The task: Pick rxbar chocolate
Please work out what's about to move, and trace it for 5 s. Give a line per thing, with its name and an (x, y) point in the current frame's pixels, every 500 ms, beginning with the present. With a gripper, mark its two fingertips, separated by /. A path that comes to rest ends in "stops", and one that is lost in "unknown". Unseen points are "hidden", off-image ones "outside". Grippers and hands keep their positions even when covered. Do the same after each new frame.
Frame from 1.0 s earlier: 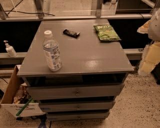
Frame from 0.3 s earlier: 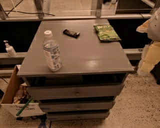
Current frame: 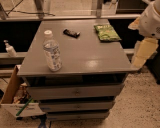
robot gripper: (134, 69)/(129, 27) (120, 58)/(114, 23) (109, 53)/(103, 22) (100, 50)/(95, 22) (92, 47)/(88, 22) (86, 43)/(83, 21) (79, 39)/(78, 20) (78, 40)/(78, 20) (78, 41)/(78, 22) (80, 46)/(80, 26) (79, 50)/(80, 30)

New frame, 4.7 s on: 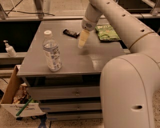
black rxbar chocolate bar: (72, 34) (72, 34) (72, 34) (72, 34) (72, 34) (72, 34) (72, 34) (72, 34) (72, 34) (74, 33) (74, 32)
robot gripper: (80, 48)/(81, 28) (78, 52)/(80, 32) (74, 50)/(78, 31) (71, 45)/(75, 27) (70, 40)/(75, 24) (70, 41)/(75, 25) (68, 41)/(74, 26) (68, 40)/(73, 27) (70, 38)/(73, 29) (74, 35)/(74, 30) (75, 33)/(75, 29)

